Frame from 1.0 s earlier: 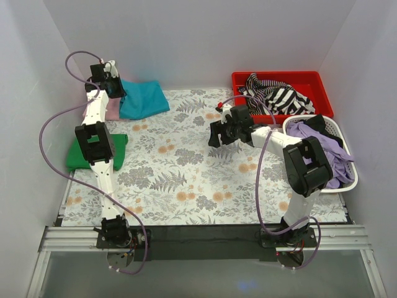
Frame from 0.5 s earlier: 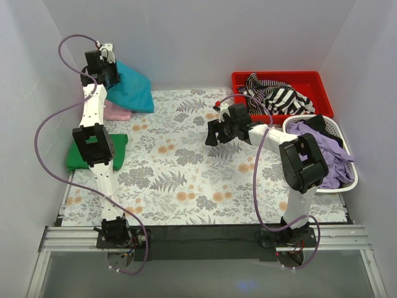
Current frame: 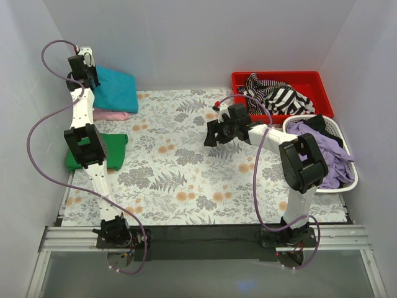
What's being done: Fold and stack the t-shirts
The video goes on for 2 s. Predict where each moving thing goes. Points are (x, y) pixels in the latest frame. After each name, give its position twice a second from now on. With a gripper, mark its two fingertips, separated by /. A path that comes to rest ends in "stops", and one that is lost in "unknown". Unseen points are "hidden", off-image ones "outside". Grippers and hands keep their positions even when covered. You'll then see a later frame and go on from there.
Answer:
folded teal t-shirt: (114, 91) (110, 96) stops
robot's left gripper: (92, 80)/(94, 80) (84, 91)/(91, 90) (76, 80)/(93, 78) (148, 90)/(165, 87) (150, 129)/(167, 126)
robot's right gripper: (204, 144)/(215, 140) (203, 147)/(213, 143) (203, 146)/(214, 142) (216, 133)/(233, 125) (239, 148)/(258, 143)

